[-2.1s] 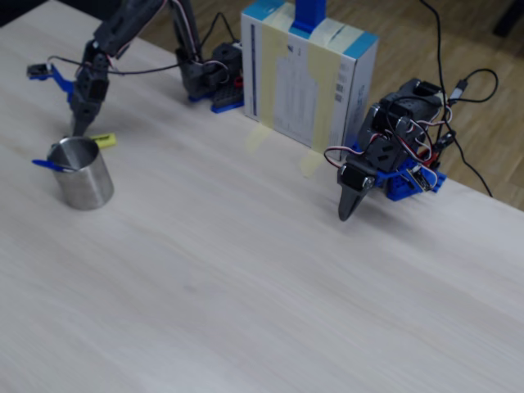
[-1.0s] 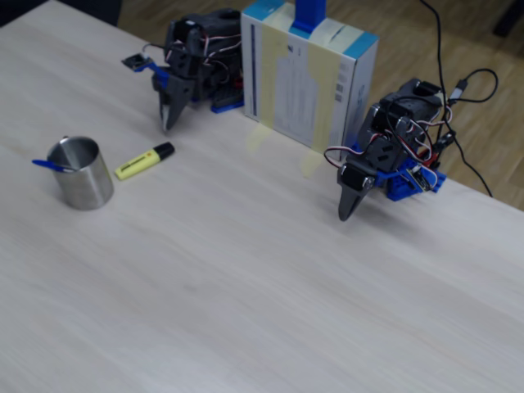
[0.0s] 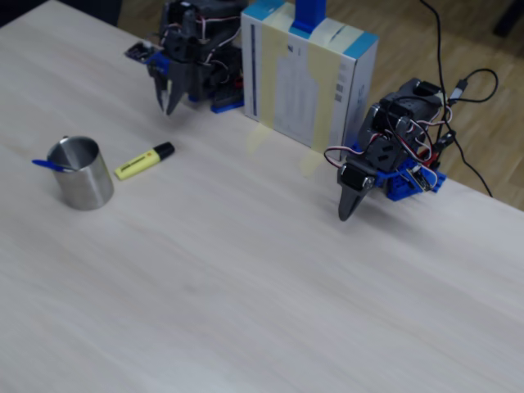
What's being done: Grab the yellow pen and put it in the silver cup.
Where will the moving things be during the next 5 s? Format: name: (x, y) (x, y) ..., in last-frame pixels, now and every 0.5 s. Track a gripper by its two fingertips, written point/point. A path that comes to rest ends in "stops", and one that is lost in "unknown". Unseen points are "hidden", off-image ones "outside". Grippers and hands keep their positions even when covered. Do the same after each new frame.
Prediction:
gripper: (164, 117)/(163, 117) (155, 108)/(148, 107) (139, 126)/(132, 125) (145, 143)/(138, 142) (147, 147)/(140, 145) (146, 147)/(134, 144) (145, 148)/(131, 145) (147, 154)/(134, 151) (147, 161)/(134, 159) (150, 165)/(137, 163) (150, 168)/(137, 167)

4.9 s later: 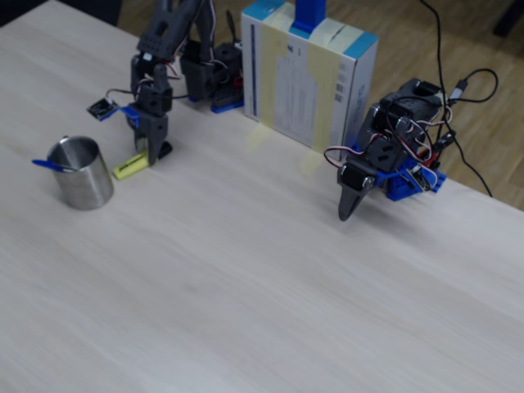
yellow highlighter pen: (142, 160) (140, 161) (139, 161) (139, 161) (148, 167) (174, 183) (174, 183) (174, 183) (174, 183) (172, 182) (170, 181)
gripper: (150, 168)/(137, 166) (151, 169)/(137, 168) (150, 169)/(138, 168) (149, 169)/(140, 168) (142, 167)/(136, 166) (148, 163)/(146, 163) (153, 166)/(151, 166) (162, 173)/(146, 173) (175, 185)/(158, 186) (179, 186)/(163, 189) (181, 187)/(165, 190)

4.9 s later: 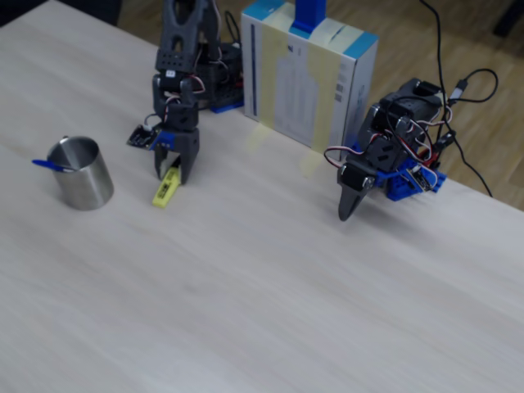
yellow highlighter pen: (170, 181) (167, 181) (167, 181) (166, 181) (169, 178) (168, 172) (161, 165) (145, 159) (119, 149) (94, 124) (88, 105)
gripper: (181, 187)/(165, 190) (181, 188)/(166, 191) (180, 188)/(170, 189) (180, 188)/(170, 189) (180, 186)/(170, 187) (179, 178)/(169, 179) (169, 172)/(159, 172) (154, 166)/(143, 165) (126, 157)/(115, 154) (103, 135)/(91, 128) (86, 114)/(75, 105)

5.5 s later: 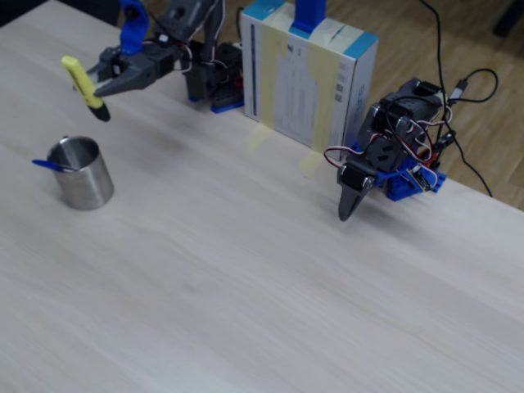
yellow highlighter pen: (86, 88) (87, 93) (86, 110) (82, 120) (74, 117) (68, 126) (68, 140) (66, 141) (64, 141) (56, 139) (48, 134)
gripper: (86, 95)/(78, 84) (90, 94)/(82, 83) (87, 121)/(79, 112) (82, 133)/(74, 124) (75, 126)/(67, 117) (69, 136)/(61, 126) (68, 148)/(60, 139) (70, 154)/(62, 145) (66, 152)/(58, 143) (55, 148)/(47, 139) (47, 143)/(40, 134)

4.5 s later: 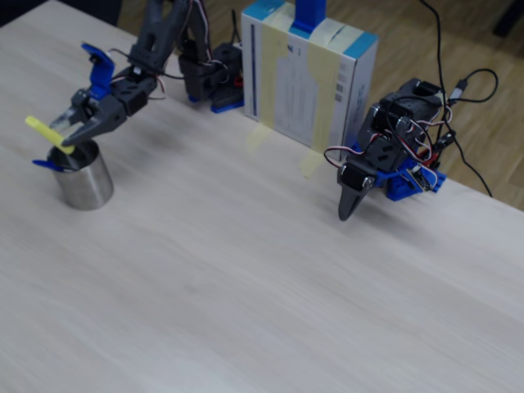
yellow highlighter pen: (56, 139) (48, 134) (62, 143) (72, 146) (75, 147) (75, 147) (78, 159) (80, 166) stops
gripper: (55, 148)/(47, 139) (47, 143)/(40, 134) (62, 152)/(54, 144) (77, 159)/(68, 152) (78, 159)/(69, 152) (78, 159)/(69, 152) (77, 160)/(68, 151) (74, 156)/(64, 146) (62, 131)/(52, 119) (54, 92)/(46, 78) (61, 76)/(56, 67)

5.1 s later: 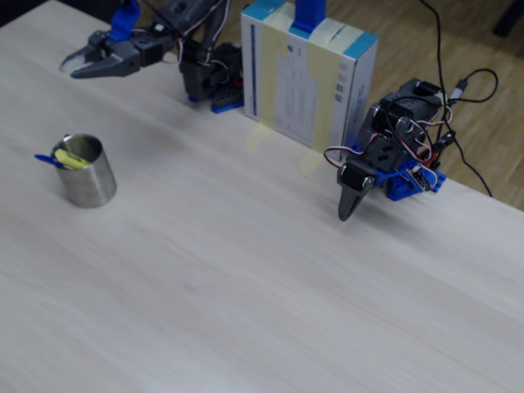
gripper: (64, 74)/(59, 66) (81, 74)/(80, 73) (91, 84)/(90, 84) (103, 94)/(102, 93) (117, 113)/(117, 113) (134, 125)/(134, 125) (149, 131)/(148, 131) (163, 132)/(162, 132) (167, 132)/(167, 132) stops

